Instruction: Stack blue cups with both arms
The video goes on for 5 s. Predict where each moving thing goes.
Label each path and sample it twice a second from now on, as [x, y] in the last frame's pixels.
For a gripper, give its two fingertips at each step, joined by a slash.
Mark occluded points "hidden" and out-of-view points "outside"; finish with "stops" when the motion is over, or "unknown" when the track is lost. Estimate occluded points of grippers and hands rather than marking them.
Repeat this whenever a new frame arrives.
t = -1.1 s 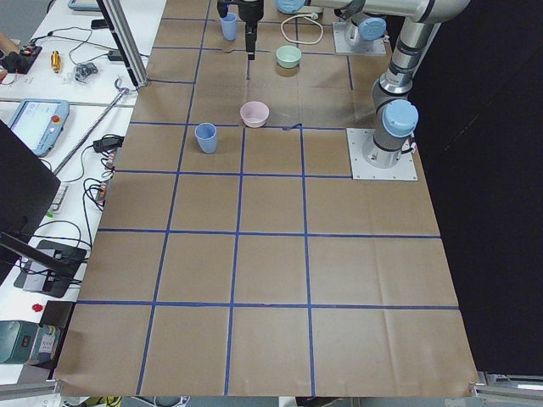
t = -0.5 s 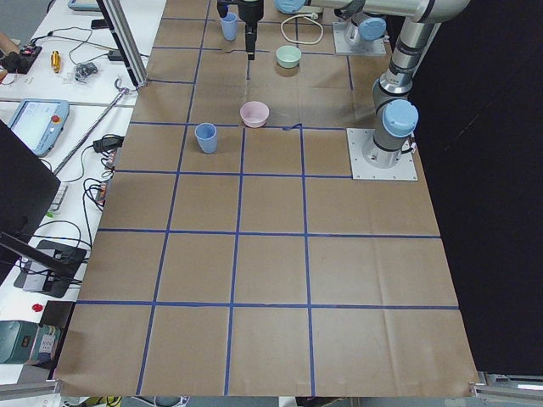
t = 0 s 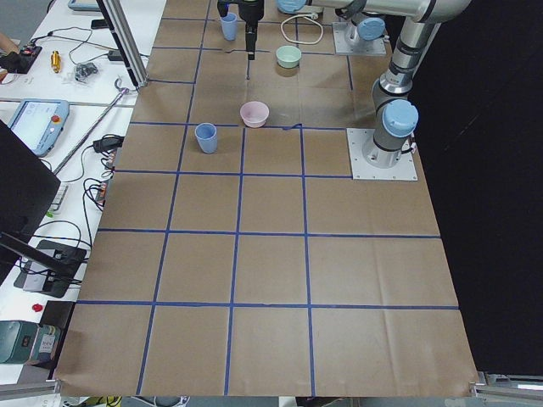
blue cup: [206, 138] [206, 138] [206, 138] [206, 138] [206, 138] [205, 136] [203, 135] [203, 115] [207, 86] [219, 76] [221, 74]
right gripper: [251, 60]/[251, 56] [241, 70]/[241, 65] [223, 94]/[222, 89] [210, 114]/[210, 109] [204, 130]/[204, 124] [203, 129]/[203, 124] [202, 128]/[202, 125] [203, 107]/[203, 105] [207, 78]/[207, 76] [218, 67]/[218, 64] [219, 62]/[220, 58]

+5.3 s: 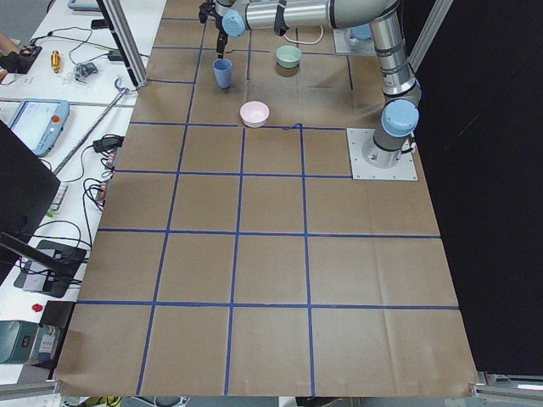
blue cup: hidden hidden [229, 24] [222, 36] [218, 47] [219, 54] [221, 61] stops
left gripper: outside outside [229, 13]/[229, 10] [223, 26]/[223, 24] [218, 37]/[218, 34] [217, 43]/[217, 39] [215, 48]/[216, 43] [221, 34]/[221, 30] outside outside outside
right gripper: [220, 58]/[221, 53] [231, 57]/[232, 52] [243, 55]/[243, 51] [254, 59]/[254, 55] [261, 61]/[261, 57] stops

